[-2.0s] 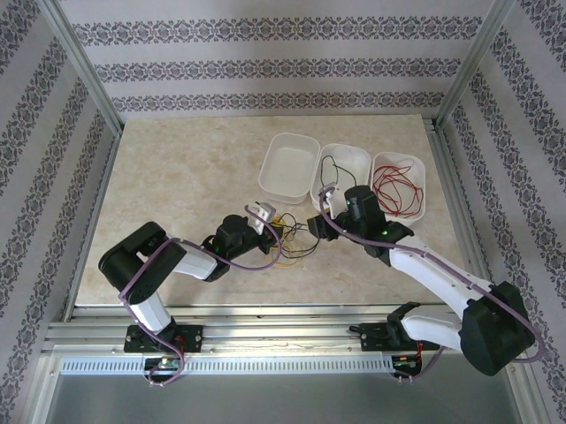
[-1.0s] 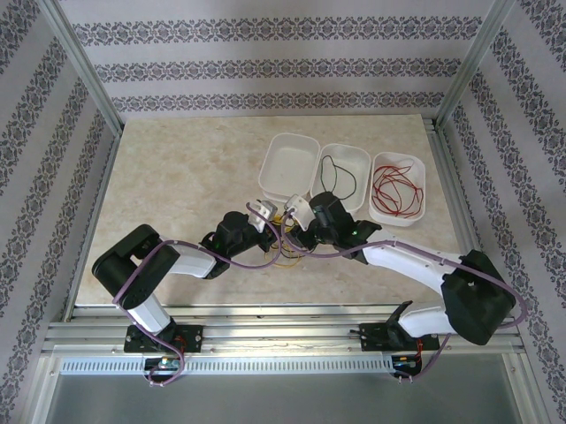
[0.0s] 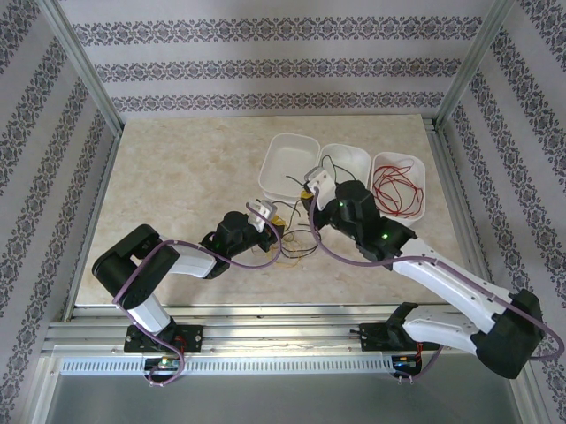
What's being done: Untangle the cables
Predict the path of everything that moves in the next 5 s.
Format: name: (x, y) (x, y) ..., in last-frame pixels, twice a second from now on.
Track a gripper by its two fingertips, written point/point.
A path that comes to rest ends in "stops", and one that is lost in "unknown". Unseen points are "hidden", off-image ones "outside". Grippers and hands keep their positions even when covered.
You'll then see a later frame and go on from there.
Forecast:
black cable: (297, 217) (311, 201) (329, 189) (344, 180) (344, 182) stops
robot's left gripper: (277, 217)/(284, 222) (275, 216)/(286, 225) (271, 199)/(292, 218) (262, 196)/(287, 213) (261, 199)/(285, 215) (260, 202)/(284, 218) stops
robot's right gripper: (303, 194)/(304, 193) (332, 164)/(332, 164) (368, 146)/(369, 146) (367, 137)/(368, 137) (360, 130)/(360, 130) (356, 146)/(357, 146) (360, 172)/(361, 172) (349, 182)/(355, 181) (338, 177)/(351, 176) (322, 174)/(333, 173) (327, 173)/(329, 173)

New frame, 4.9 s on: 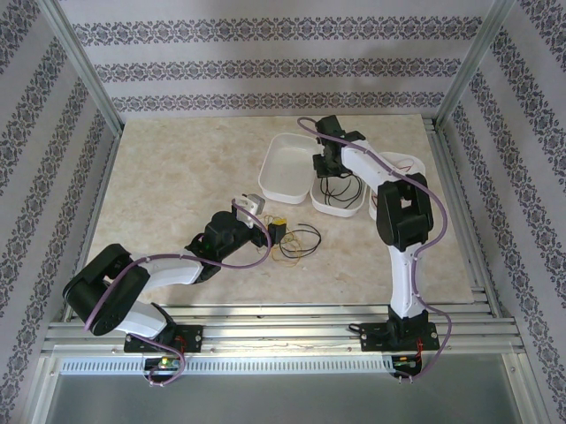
black cable: (300, 241) (300, 241) (300, 241) (300, 241) (300, 241) (299, 242) (300, 243) (311, 228) (336, 194) (348, 172) (349, 163)
robot's left gripper: (259, 205)/(284, 220) (258, 205)/(283, 220) (255, 206)/(281, 220) (235, 212)/(265, 219) (237, 227)/(265, 232) (250, 234)/(274, 237) (254, 236)/(263, 237) (258, 238)/(258, 238) stops
robot's right gripper: (325, 172)/(329, 172) (338, 177)/(339, 177) (341, 170)/(350, 170) (335, 201)/(346, 200) (320, 242)/(331, 244) (311, 250)/(321, 252) (312, 248)/(313, 248) (323, 230)/(323, 230) (353, 194)/(354, 194) (370, 173)/(371, 173) (377, 148)/(378, 148)

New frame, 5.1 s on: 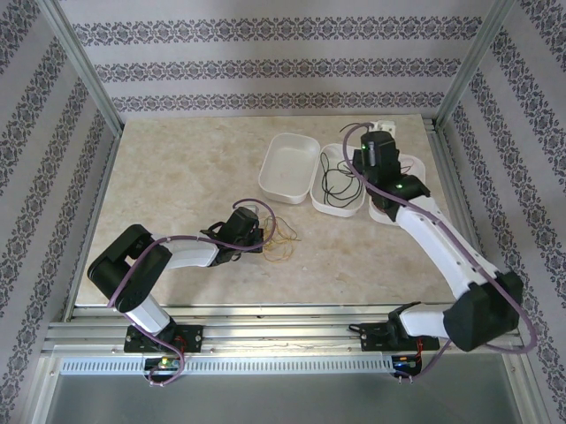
black cable: (348, 162) (343, 177) (341, 187) stops
robot's left gripper: (258, 237)/(258, 237) (258, 237)/(258, 237) (258, 237)/(258, 237) (258, 238)/(258, 238) (258, 237)/(258, 237) (256, 235)/(261, 236) (249, 227)/(257, 227) (248, 230)/(254, 229) (251, 231)/(256, 231) (254, 230)/(260, 229) (257, 230)/(257, 230)
robot's right gripper: (371, 150)/(372, 150) (361, 167)/(362, 167) (355, 181)/(355, 181) (350, 177)/(359, 177) (350, 164)/(362, 164) (328, 183)/(342, 182) (304, 208)/(316, 207) (280, 227)/(290, 226) stops

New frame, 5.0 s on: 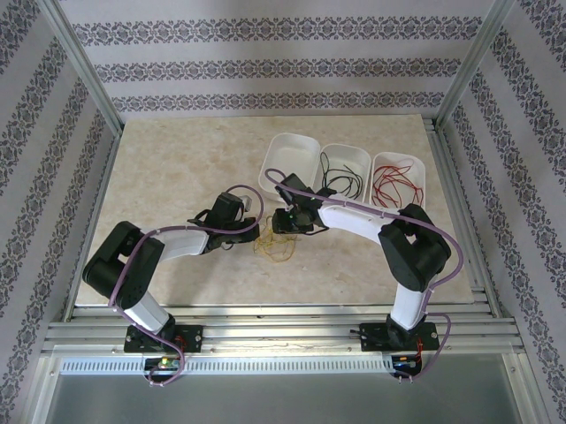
thin yellow cable: (271, 234) (269, 232) (264, 229) (261, 222) (258, 215) (255, 208) (254, 203) (261, 194) (273, 181) (286, 168) (288, 166)
thin yellow cable: (278, 232) (278, 232) (274, 232) (272, 231) (270, 230) (268, 229) (265, 227) (266, 227) stops
thin yellow cable: (278, 246) (276, 246) (273, 247) (270, 247) (266, 246) (263, 245) stops
robot's left gripper: (257, 230)/(257, 230) (255, 223)/(255, 223) (253, 219)/(253, 219) (250, 211)/(250, 211) (245, 199)/(245, 199) (243, 190)/(243, 190) (243, 183)/(243, 183) (242, 178)/(242, 178) (248, 152)/(248, 152) (276, 146)/(276, 146) (287, 155)/(287, 155)
robot's right gripper: (278, 227)/(288, 227) (281, 225)/(293, 225) (284, 232)/(296, 231) (287, 234)/(299, 234) (289, 234)/(300, 234) (291, 235)/(303, 234) (287, 229)/(300, 227) (266, 235)/(280, 232) (276, 232)/(293, 228) (307, 202)/(339, 201) (318, 199)/(351, 201)

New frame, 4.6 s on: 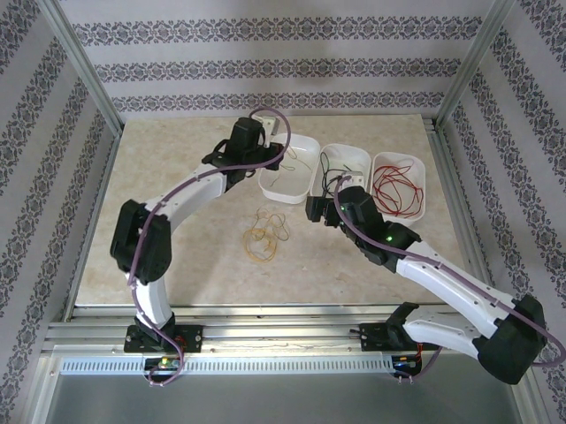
thin yellow cable: (270, 226) (270, 226) (270, 226) (270, 226) (270, 226) (270, 226) (270, 225) (270, 224) (271, 223) (274, 219) (276, 215)
robot's left gripper: (279, 150)/(279, 150) (287, 154)/(289, 154) (283, 155)/(292, 157) (252, 152)/(281, 156) (219, 207)/(248, 205) (217, 242)/(240, 237) (225, 246)/(243, 240) (233, 245)/(245, 241) (236, 244)/(243, 242) (237, 243)/(243, 241) (242, 240)/(247, 238)
robot's right gripper: (313, 199)/(345, 199) (319, 199)/(351, 201) (319, 199)/(351, 202) (318, 202)/(350, 205) (298, 212)/(324, 212) (281, 215)/(296, 215) (277, 218)/(288, 218) (281, 220)/(282, 220) (274, 205)/(275, 205) (275, 191)/(276, 191) (277, 180)/(277, 180)

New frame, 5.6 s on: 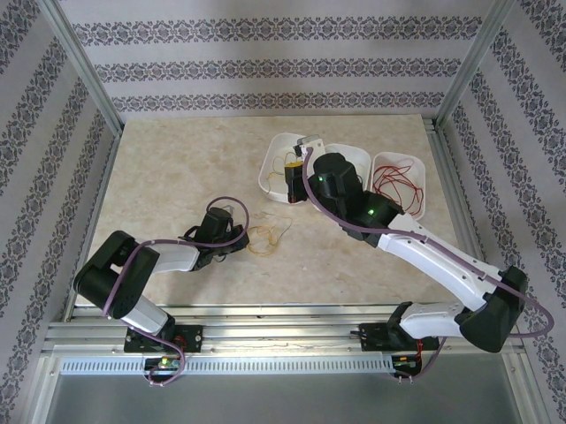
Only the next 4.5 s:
thin yellow cable: (281, 207) (285, 193) (289, 178) (292, 167) (293, 162) (292, 168) (291, 174) (290, 179) stops
robot's right gripper: (287, 168)/(288, 167) (294, 159)/(295, 159) (305, 139)/(306, 139) (309, 106)/(309, 106) (304, 107)/(305, 107) (301, 115)/(302, 115) (298, 141)/(299, 141) (298, 157)/(298, 156) (294, 169)/(301, 168) (296, 161)/(307, 160)

